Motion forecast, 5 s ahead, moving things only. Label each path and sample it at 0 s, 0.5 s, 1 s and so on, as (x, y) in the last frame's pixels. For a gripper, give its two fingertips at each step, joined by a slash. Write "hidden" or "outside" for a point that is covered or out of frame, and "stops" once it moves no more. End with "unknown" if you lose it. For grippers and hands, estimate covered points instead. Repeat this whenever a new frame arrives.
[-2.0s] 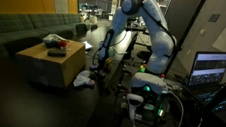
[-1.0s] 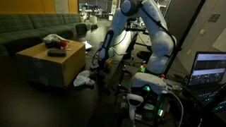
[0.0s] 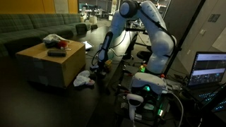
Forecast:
black eraser with pale stripe: (100, 75) (100, 75) (100, 68) (98, 61) (92, 52) (86, 45) (82, 43) (78, 43) stops
gripper: (101, 73)/(99, 76) (100, 73)/(99, 75) (100, 69)/(99, 71) (99, 61)/(98, 63) (93, 52)/(92, 54) (87, 45)/(86, 48) (83, 43)/(82, 46) (79, 43)/(78, 45) (77, 42)/(76, 45) stops

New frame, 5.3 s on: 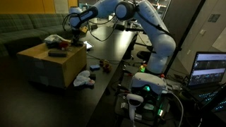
gripper: (78, 43)/(77, 46) (80, 44)/(79, 47) (80, 42)/(78, 45) (76, 37)/(74, 41) (70, 38)/(68, 42) (64, 40)/(60, 44) (66, 41)/(61, 46) (67, 42)/(63, 47) (67, 43)/(63, 48) (67, 44)/(65, 47) (66, 45)/(66, 46)

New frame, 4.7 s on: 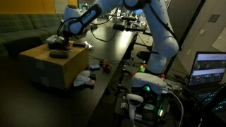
red plush with green leaves: (62, 46) (62, 45) (64, 43) (72, 43) (82, 45) (93, 48) (98, 54) (96, 62) (95, 67) (96, 68) (96, 69)
crumpled off-white cloth: (57, 40) (57, 40) (57, 43) (58, 44) stops
gripper: (66, 45)/(66, 46) (66, 45)/(66, 46) (69, 41)/(68, 42) (77, 39)/(77, 40) (87, 41)/(87, 41) (98, 44)/(98, 44) (103, 51)/(103, 52) (99, 60)/(99, 60) (99, 64)/(98, 64) (100, 65)/(99, 66) (100, 64)/(98, 67)

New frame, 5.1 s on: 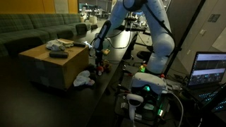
black eraser block: (89, 76) (89, 76) (89, 76) (89, 76) (89, 76) (89, 76) (89, 76) (88, 76) (89, 74) (91, 69) (93, 62)
gripper: (100, 64)/(98, 67) (97, 65)/(95, 69) (95, 68)/(93, 72) (94, 71)/(93, 75) (94, 73)/(92, 77) (93, 72)/(92, 77) (93, 73)/(92, 77) (93, 73)/(92, 76) (94, 74)/(94, 76) (96, 70)/(96, 72) (99, 62)/(99, 64)

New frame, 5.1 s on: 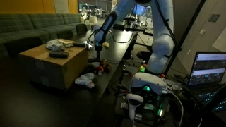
black eraser block: (94, 60) (91, 52) (85, 47) (81, 47) (76, 47) (72, 47) (70, 48) stops
gripper: (99, 60)/(99, 62) (97, 52)/(96, 54) (91, 47)/(91, 50) (86, 43)/(86, 46) (80, 45)/(81, 48) (77, 47)/(77, 50) (75, 46)/(76, 49) (74, 43)/(74, 48) (69, 42)/(69, 46) (65, 46)/(64, 50) (65, 49)/(63, 54)

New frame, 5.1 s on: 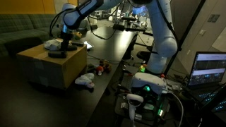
dark grey eraser block: (58, 54) (57, 54) (57, 54) (56, 55) (59, 53) (67, 50) (81, 50) (91, 58) (92, 65) (90, 71) (90, 74)
gripper: (66, 50)/(63, 54) (66, 52)/(63, 56) (65, 53)/(63, 57) (64, 54)/(62, 56) (65, 53)/(64, 56) (73, 49)/(74, 50) (86, 49)/(88, 50) (96, 57)/(98, 57) (97, 65)/(97, 66) (95, 70)/(94, 72) (95, 73)/(94, 76)

